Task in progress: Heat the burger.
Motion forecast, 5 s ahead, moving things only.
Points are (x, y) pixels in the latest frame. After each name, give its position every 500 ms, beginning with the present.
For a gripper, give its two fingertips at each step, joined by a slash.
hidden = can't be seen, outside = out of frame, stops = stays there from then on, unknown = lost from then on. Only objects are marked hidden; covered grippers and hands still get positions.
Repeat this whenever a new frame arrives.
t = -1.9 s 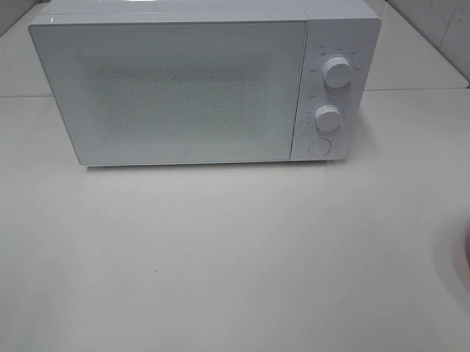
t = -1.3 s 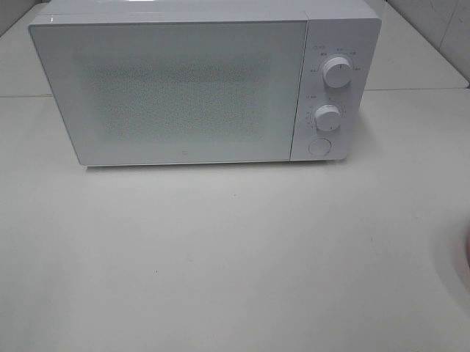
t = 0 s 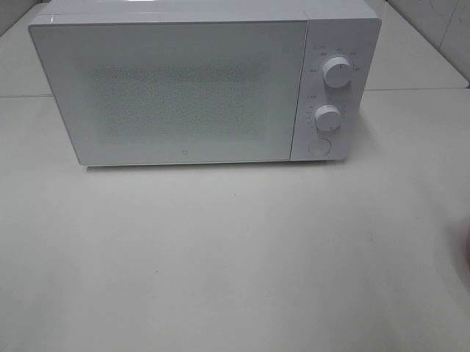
black robot gripper: outside outside (413, 81)/(410, 90) (343, 111)/(341, 119) (312, 141)/(310, 148) (324, 129)/(323, 135) (334, 118)/(333, 123) (336, 111)/(336, 115) (333, 124)/(333, 129) (330, 138)/(330, 142) (326, 148)/(326, 153)

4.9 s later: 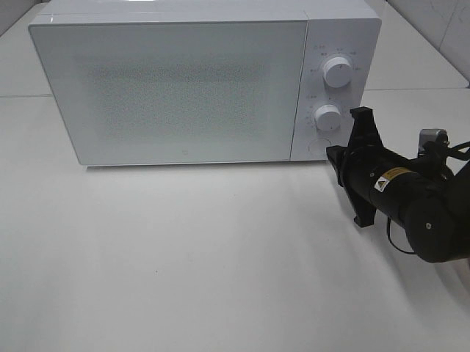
white microwave door: (176, 93) (176, 93) (176, 93) (176, 93) (176, 93) (175, 104) (145, 143) (119, 161) (109, 165) stops
black robot gripper: (328, 149)/(328, 153) (321, 147)/(321, 151) (319, 146)/(319, 151) (318, 145)/(318, 150) (316, 143)/(316, 147) (312, 143)/(312, 148) (311, 144)/(311, 148) (308, 145)/(308, 150) (317, 146)/(318, 151) (332, 149)/(334, 154) (361, 166)/(374, 179)

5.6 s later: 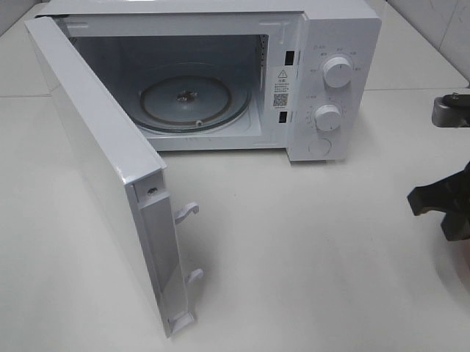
black robot gripper: (410, 195)/(444, 227) (442, 217)/(467, 249) (447, 213)/(457, 256) (451, 215)/(459, 260) (433, 237)/(445, 278) (426, 250)/(450, 284) (432, 256)/(464, 277) (443, 247)/(469, 263) (460, 241)/(469, 259) (469, 239)/(469, 254) (469, 234)/(469, 249)

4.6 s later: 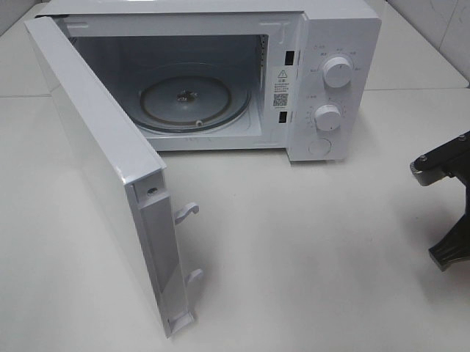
pink plate: hidden hidden hidden (467, 214) (449, 210) (412, 206) (366, 201) (315, 193) (274, 191) (247, 186) (228, 179)
burger: hidden hidden hidden hidden (466, 179) (427, 176) (369, 168) (311, 157) (269, 154) (242, 148) (223, 141)
black robot gripper: (469, 238)/(469, 253) (469, 233)/(469, 248) (469, 223)/(469, 238) (469, 207)/(469, 221) (456, 193)/(456, 209) (431, 177)/(429, 196) (382, 175)/(383, 194) (334, 168)/(335, 186) (303, 162)/(305, 180) (282, 151)/(285, 168) (271, 141)/(274, 158)

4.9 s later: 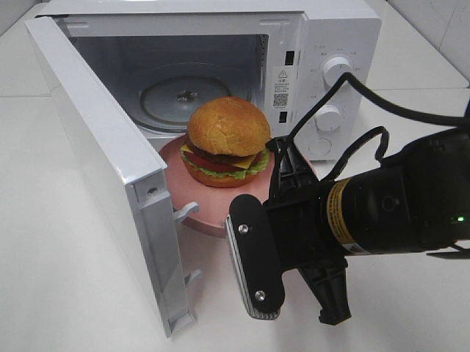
white microwave door: (109, 165) (109, 165) (98, 173) (94, 176) stops
pink plate: (231, 180) (209, 168) (198, 149) (190, 130) (183, 119) (179, 114) (175, 113) (184, 109) (189, 114) (178, 103) (178, 97)
burger: (225, 142) (203, 129) (196, 107) (190, 89) (184, 80) (180, 77) (176, 78) (185, 76) (189, 83) (178, 74) (178, 69)
black robot gripper: (273, 144)/(276, 161) (254, 126)/(258, 143) (250, 107)/(254, 124) (242, 89)/(246, 106) (230, 80)/(234, 97) (221, 77)/(224, 93) (214, 75)/(218, 91) (221, 71)/(224, 87) (222, 76)/(225, 92) (208, 66)/(211, 83) (203, 60)/(206, 79)

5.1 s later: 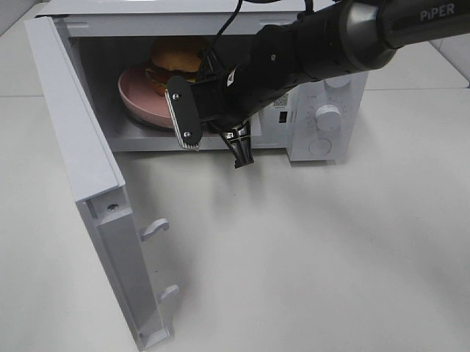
black robot gripper: (203, 59)/(206, 79) (202, 57)/(206, 89) (203, 45)/(208, 103) (219, 40)/(222, 129) (266, 40)/(238, 148) (292, 108)/(266, 153) (377, 170)/(350, 200) (455, 195)/(449, 216) outside outside outside

